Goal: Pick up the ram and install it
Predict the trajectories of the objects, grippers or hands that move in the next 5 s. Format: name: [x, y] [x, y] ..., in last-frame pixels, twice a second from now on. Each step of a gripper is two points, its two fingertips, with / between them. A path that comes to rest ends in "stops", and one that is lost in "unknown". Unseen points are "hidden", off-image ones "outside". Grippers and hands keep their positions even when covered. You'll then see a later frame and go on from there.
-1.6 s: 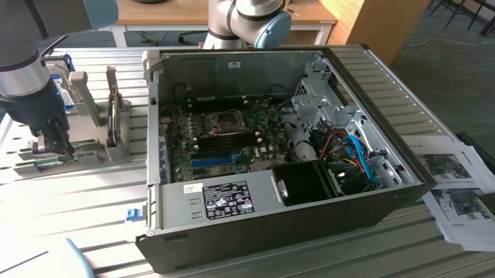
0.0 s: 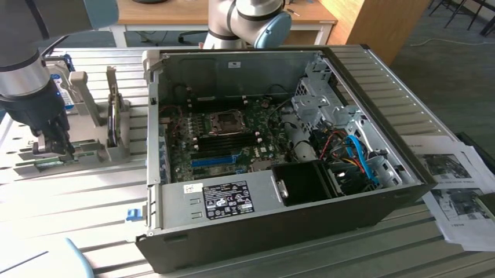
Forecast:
black robot gripper: [67, 161]/[69, 153] [67, 159]/[68, 155] [67, 158]/[68, 155] [67, 158]/[68, 155] [67, 158]/[68, 155] [67, 157]/[67, 154] [66, 155]/[67, 152] [65, 154]/[66, 151] [64, 153]/[65, 150] stops

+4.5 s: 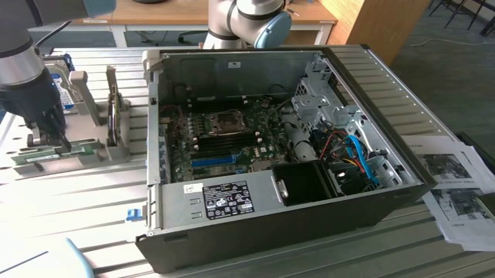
green RAM stick: [53, 154] [53, 153] [51, 152] [50, 151] [49, 149] [48, 147] [46, 145] [44, 143] [43, 141] [41, 139] [40, 137]
black robot gripper: [63, 151]/[64, 148] [63, 151]/[63, 148] [61, 149]/[62, 146] [60, 148]/[61, 144] [59, 146]/[60, 143] [58, 144]/[58, 141] [56, 142]/[57, 139] [55, 140]/[56, 137] [54, 138]/[55, 135] [53, 136]/[54, 133] [52, 135]/[52, 132]

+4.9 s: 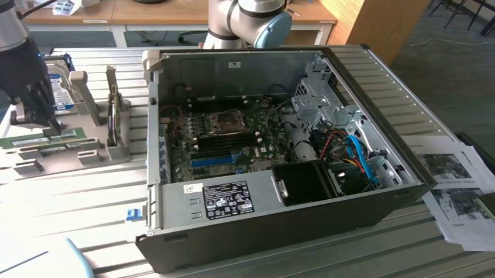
green RAM stick: [40, 137] [39, 136] [38, 134] [36, 131] [35, 128] [33, 126] [31, 123] [29, 120] [27, 117] [25, 113] [23, 109]
black robot gripper: [52, 135]/[53, 132] [51, 133]/[51, 130] [49, 131]/[50, 128] [48, 128]/[49, 125] [46, 125]/[47, 122] [44, 123]/[45, 119] [42, 120]/[43, 117] [40, 117]/[41, 114] [38, 114]/[39, 111] [36, 110]/[37, 107] [33, 106]/[34, 103]

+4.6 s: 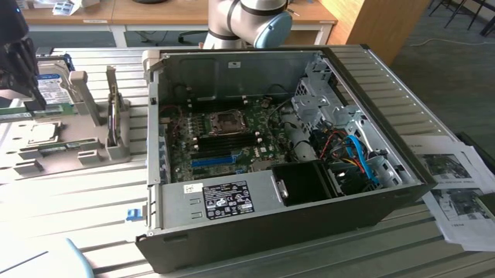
green RAM stick: [25, 112] [22, 108] [20, 104] [18, 100] [15, 96] [13, 92] [11, 89] [9, 87] [9, 87] [13, 87] [19, 86]
black robot gripper: [36, 110]/[36, 107] [33, 105]/[33, 102] [30, 101]/[30, 98] [27, 97]/[28, 94] [24, 93]/[25, 90] [22, 89]/[23, 86] [19, 86]/[20, 83] [17, 83]/[18, 80] [16, 83]/[17, 80] [22, 82]/[23, 79] [30, 82]/[30, 79]

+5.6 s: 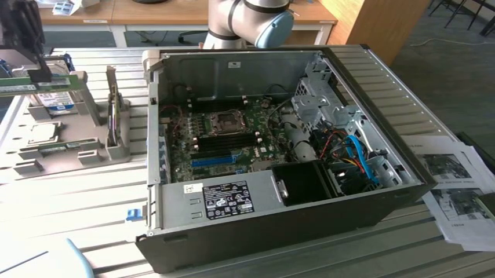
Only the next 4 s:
green RAM stick: [29, 86] [38, 85] [47, 85] [57, 84] [66, 84] [76, 83] [90, 81] [111, 80] [121, 80]
black robot gripper: [41, 81]/[42, 78] [52, 81]/[53, 78] [63, 80]/[63, 77] [72, 79]/[73, 76] [83, 79]/[84, 76] [92, 78]/[93, 75] [106, 78]/[106, 75] [127, 76]/[127, 73] [136, 76]/[137, 73]

